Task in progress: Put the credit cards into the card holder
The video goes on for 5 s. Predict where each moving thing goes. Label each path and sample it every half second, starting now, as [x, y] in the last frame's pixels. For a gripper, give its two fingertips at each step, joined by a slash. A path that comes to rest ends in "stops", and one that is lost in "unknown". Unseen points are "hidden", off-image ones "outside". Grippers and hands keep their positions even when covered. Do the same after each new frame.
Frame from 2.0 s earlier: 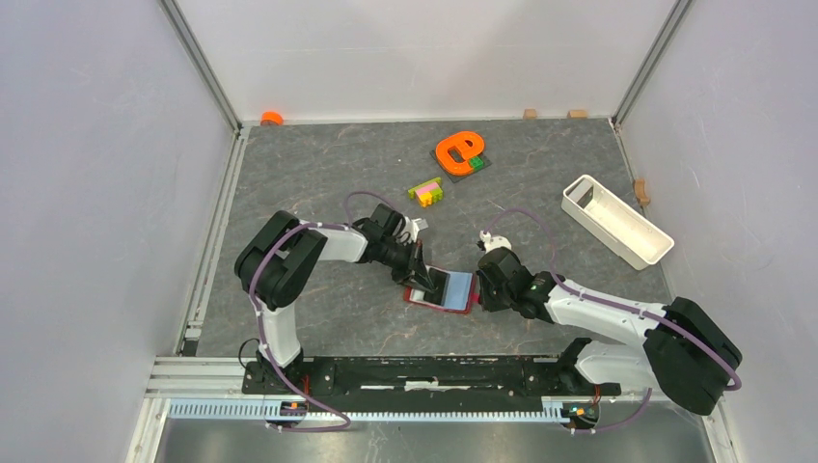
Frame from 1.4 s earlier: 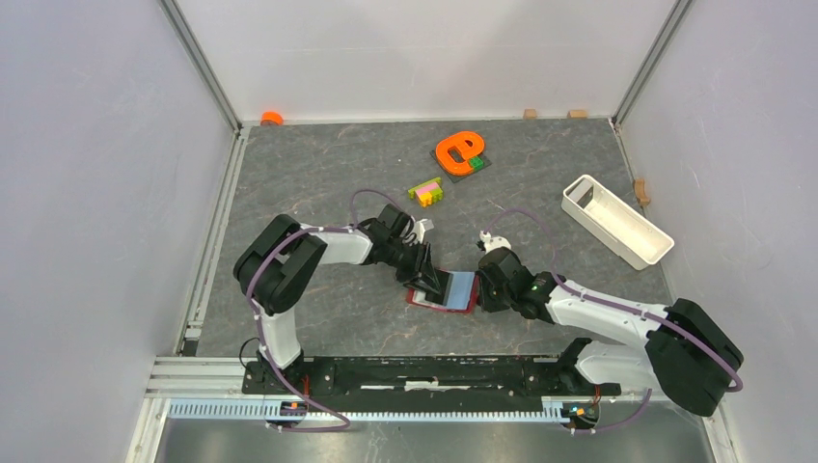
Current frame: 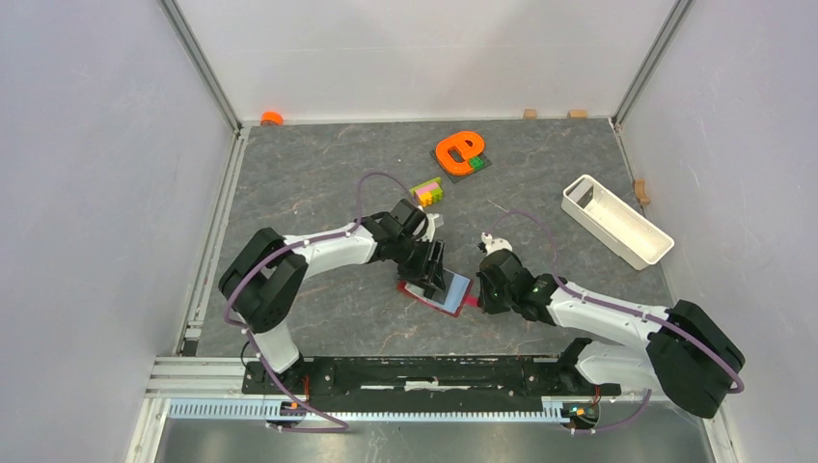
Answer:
black credit card: [437, 288] [445, 290] [449, 292] [454, 293] [454, 293] [458, 292] [459, 291] [460, 290] [457, 288] [454, 285] hidden
robot's left gripper: [427, 287]/[444, 290] [436, 289]/[452, 293] [438, 292]/[455, 296] [422, 270]/[447, 276] [415, 286]/[430, 290] [423, 297]/[423, 297] stops
robot's right gripper: [480, 302]/[480, 302] [481, 303]/[481, 303] [483, 302]/[483, 302] [486, 303]/[486, 303] [487, 303]/[487, 303] [474, 288]/[485, 286] [467, 298]/[473, 298] [467, 302]/[471, 302] [458, 300]/[462, 301] [451, 293]/[454, 293] [440, 288]/[444, 288]

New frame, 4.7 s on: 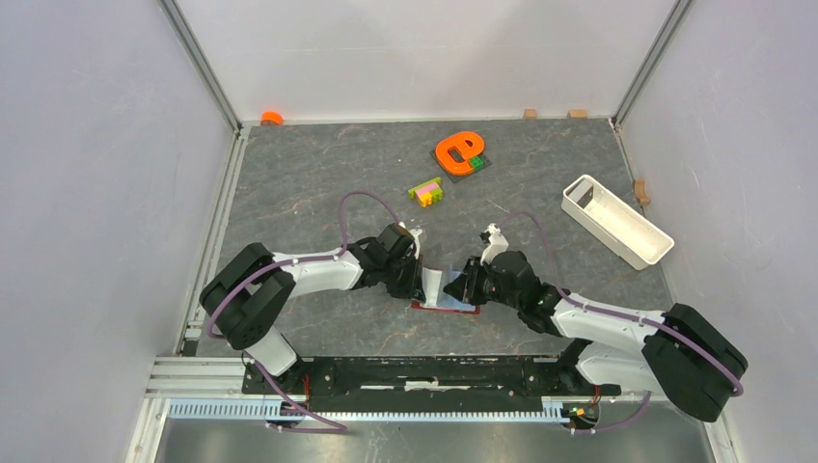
robot's left gripper: [425, 300]/[425, 300] [426, 301]/[426, 301] [426, 301]/[426, 301] [404, 295]/[422, 298] [378, 247]/[408, 252] [344, 220]/[378, 223] stops
robot's right gripper: [444, 288]/[448, 288] [440, 288]/[442, 287] [438, 287]/[439, 287] [455, 268]/[466, 267] [524, 209]/[557, 213] [567, 189]/[601, 200] [562, 184]/[592, 196] [559, 186]/[586, 199] [559, 183]/[585, 196] [567, 182]/[582, 189] [567, 181]/[582, 189]

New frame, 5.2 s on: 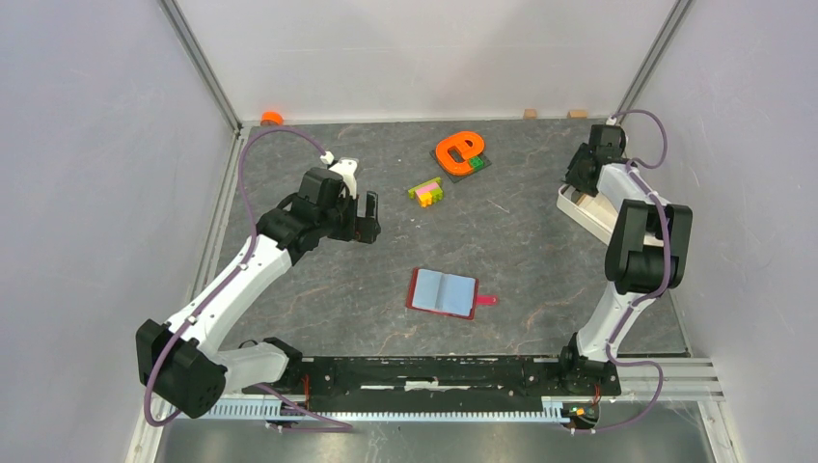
black credit card: [578, 196] [577, 196] [576, 196] [576, 196] [582, 201] [586, 207] [587, 207] [587, 207] [589, 208] [593, 213] [594, 213]
robot's right gripper: [569, 181]/[582, 188] [574, 183]/[579, 186] [576, 186]/[580, 188] [579, 186]/[579, 187] [582, 195]/[582, 195] [583, 203]/[590, 206] [581, 204]/[596, 209] [587, 202]/[588, 203] [594, 211]/[594, 211] [610, 208]/[610, 208] [612, 200]/[612, 200]

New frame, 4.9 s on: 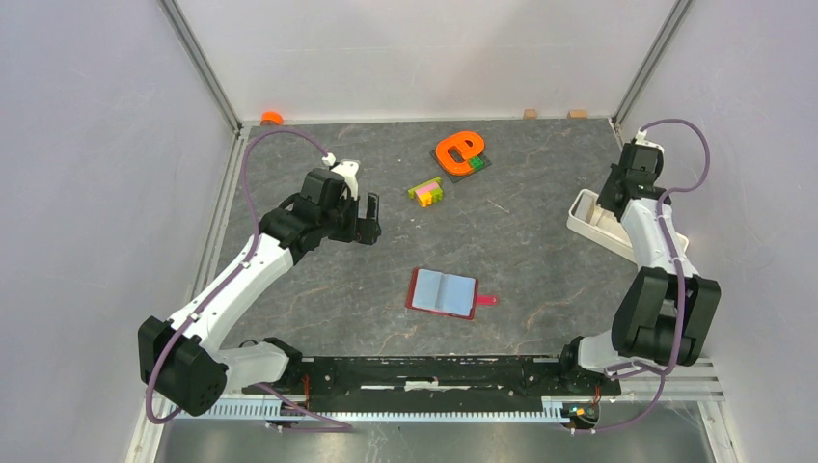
black credit card: [593, 212] [596, 215] [597, 216] [597, 216] [594, 213] [589, 210] [589, 210] [591, 210] [592, 206] [585, 188] [544, 203]
robot's left gripper: [345, 226]/[378, 231] [345, 226]/[378, 231] [345, 226]/[378, 231] [345, 226]/[378, 231] [345, 226]/[379, 231] [347, 227]/[380, 232] [348, 227]/[381, 233] [348, 227]/[381, 233] [349, 228]/[382, 234] [351, 230]/[384, 236] [365, 236]/[395, 244]
robot's right gripper: [613, 203]/[613, 203] [611, 199]/[611, 199] [578, 203]/[609, 213] [567, 207]/[598, 217] [565, 200]/[592, 211] [573, 196]/[588, 202] [584, 200]/[586, 201] [596, 214]/[597, 214] [600, 215]/[600, 215] [617, 188]/[617, 188] [533, 210]/[533, 210]

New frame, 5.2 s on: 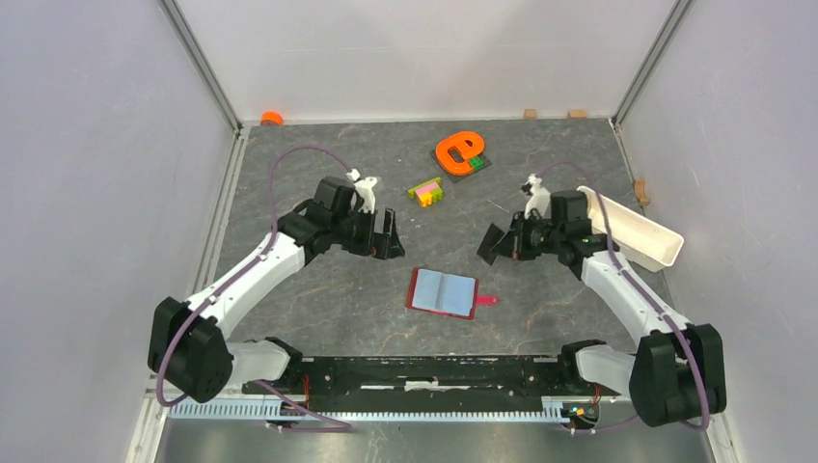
black credit card: [491, 243] [466, 272] [453, 286] [449, 293] [448, 298] [446, 300] [447, 295] [448, 292] [449, 288] [449, 287] [447, 293]
robot's left gripper: [376, 247]/[403, 253] [385, 285]/[409, 286] [391, 294]/[410, 295] [401, 295]/[416, 295] [404, 297]/[416, 298] [406, 298]/[415, 299] [406, 298]/[411, 298] [406, 297]/[411, 297] [406, 282]/[414, 283] stops
robot's right gripper: [492, 250]/[492, 250] [462, 291]/[462, 291] [453, 294]/[453, 294] [453, 297]/[453, 297] [452, 303]/[452, 303] [449, 305]/[449, 305] [453, 299]/[453, 299] [453, 297]/[453, 297] [456, 290]/[456, 290] [453, 291]/[453, 291] [451, 298]/[451, 298]

